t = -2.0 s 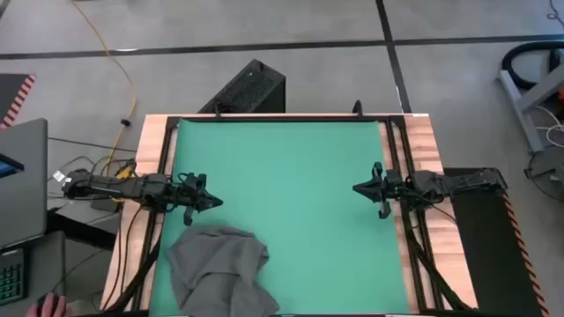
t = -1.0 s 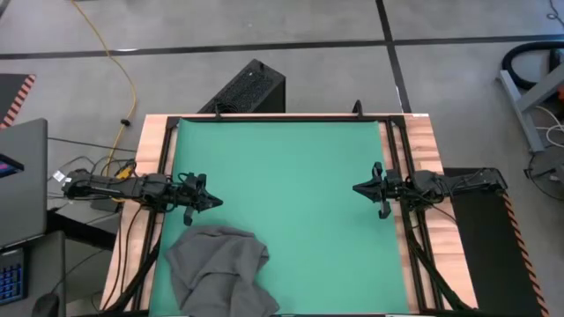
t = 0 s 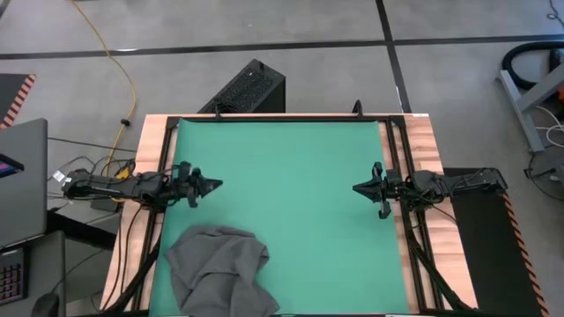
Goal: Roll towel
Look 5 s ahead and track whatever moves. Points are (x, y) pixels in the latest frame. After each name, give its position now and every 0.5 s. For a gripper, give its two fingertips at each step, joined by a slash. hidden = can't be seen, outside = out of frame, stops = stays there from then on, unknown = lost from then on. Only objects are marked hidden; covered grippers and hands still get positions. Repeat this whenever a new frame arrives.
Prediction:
robot's left gripper: (222, 182)/(222, 182) (221, 175)/(221, 175) (187, 148)/(185, 150) (206, 162)/(205, 167) (220, 193)/(220, 197) (225, 197)/(224, 201) stops
robot's right gripper: (351, 190)/(351, 188) (355, 180)/(354, 178) (389, 152)/(388, 149) (334, 170)/(331, 158) (288, 241)/(287, 232) (270, 265)/(268, 256) (268, 251)/(268, 244) (267, 250)/(268, 241) (266, 256)/(269, 241) (263, 261)/(266, 248) (263, 262)/(266, 251)

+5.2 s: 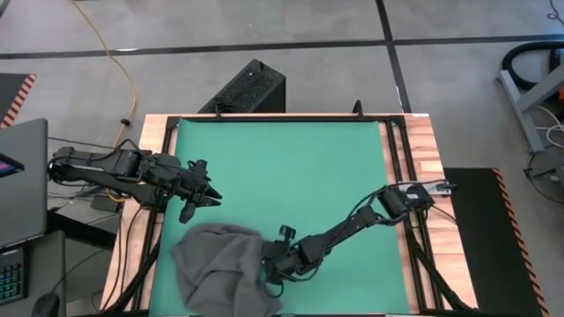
gray towel: (224, 271) (235, 264) (249, 235) (252, 232) stops
robot's left gripper: (222, 198)/(221, 203) (226, 201)/(224, 206) (229, 196)/(225, 203) (241, 212)/(232, 225) (254, 212)/(245, 224) (261, 218)/(250, 223) (261, 227)/(249, 231) (264, 228)/(252, 233) (262, 225)/(250, 230) (271, 227)/(260, 231) (261, 231)/(261, 231)
robot's right gripper: (267, 254)/(268, 250) (269, 209)/(269, 208) (264, 200)/(264, 200) (264, 239)/(264, 238) (261, 253)/(261, 252) (262, 255)/(262, 254) (261, 251)/(262, 250) stops

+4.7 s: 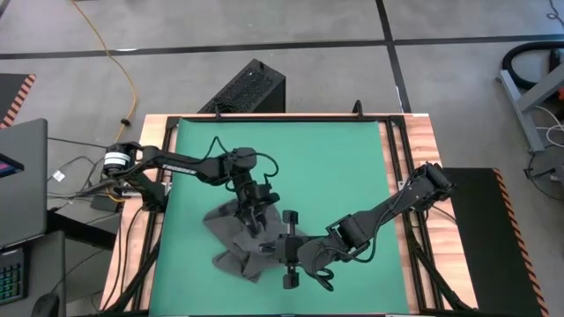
robot's left gripper: (262, 231)/(256, 233) (264, 228)/(264, 228) (234, 209)/(234, 209) (187, 217)/(187, 217) (177, 220)/(177, 220) (179, 217)/(179, 217) (182, 214)/(182, 214) (200, 218)/(200, 218) (184, 219)/(184, 219) (186, 217)/(186, 217) (191, 217)/(191, 217)
robot's right gripper: (261, 250)/(261, 249) (261, 245)/(261, 242) (267, 227)/(271, 216) (255, 219)/(258, 205) (250, 218)/(249, 206) (251, 222)/(250, 211) (234, 209)/(232, 198) (236, 208)/(234, 197) (229, 205)/(226, 193) (226, 214)/(220, 203) (223, 218)/(217, 207)

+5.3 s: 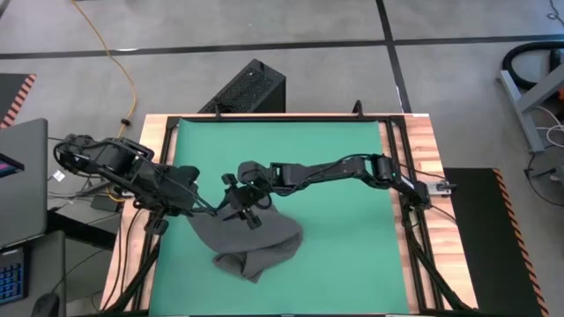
gray towel: (248, 235) (248, 235) (247, 228) (247, 198) (254, 151) (262, 150) (261, 173) (257, 181) (253, 185) stops
robot's left gripper: (193, 216)/(193, 216) (198, 217)/(198, 217) (196, 207)/(196, 207) (201, 154)/(201, 154) (203, 69)/(203, 69) (205, 135)/(205, 135) (202, 201)/(202, 201) (190, 183)/(190, 183) (194, 185)/(194, 185) stops
robot's right gripper: (223, 221)/(217, 210) (225, 222)/(220, 213) (230, 216)/(229, 215) (261, 131)/(261, 130) (303, 56)/(304, 55) (288, 147)/(288, 146) (278, 226)/(278, 225) (278, 223)/(282, 213) (266, 247)/(269, 234) (271, 258)/(272, 246) (279, 258)/(280, 245)

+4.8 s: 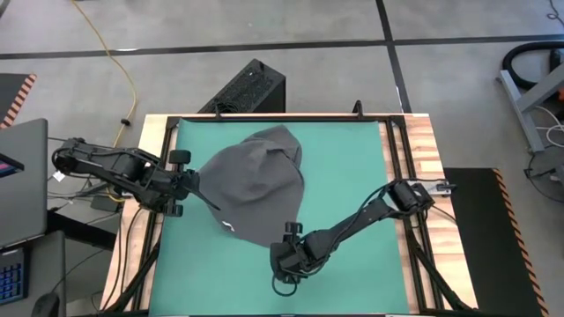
gray towel: (253, 186) (253, 186) (253, 186) (253, 184) (257, 173) (271, 126) (278, 84) (264, 78) (263, 136) (271, 171) (278, 129)
robot's left gripper: (196, 186)/(196, 186) (197, 187)/(197, 187) (197, 187)/(197, 187) (197, 186)/(197, 186) (199, 171)/(199, 171) (192, 99)/(192, 99) outside outside (171, 122)/(171, 122) (188, 146)/(188, 146) (203, 31)/(203, 31)
robot's right gripper: (281, 258)/(282, 246) (282, 256)/(282, 244) (285, 253)/(285, 243) (289, 242)/(289, 241) (286, 191)/(286, 191) (341, 80)/(342, 79) outside outside (343, 120)/(344, 119) (327, 171)/(328, 171) (340, 29)/(341, 28)

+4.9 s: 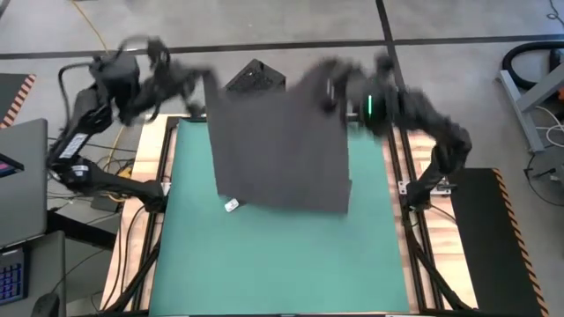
gray towel: (278, 145) (280, 63) (260, 68) (269, 150) (270, 173) (271, 198) (270, 199) (270, 190) stops
robot's left gripper: (206, 65)/(206, 65) outside (186, 15)/(186, 15) (194, 149)/(194, 149) (199, 195)/(199, 195) (192, 250)/(192, 250) (195, 236)/(195, 236) (194, 185)/(194, 185) (203, 187)/(203, 187) (210, 174)/(210, 174) (221, 167)/(221, 167)
robot's right gripper: (338, 58)/(339, 58) outside (353, 23)/(354, 22) (320, 166)/(321, 165) (311, 212)/(311, 212) (323, 259)/(323, 259) (313, 242)/(313, 242) (300, 200)/(301, 200) (325, 193)/(325, 192) (339, 182)/(339, 181) (337, 176)/(337, 176)

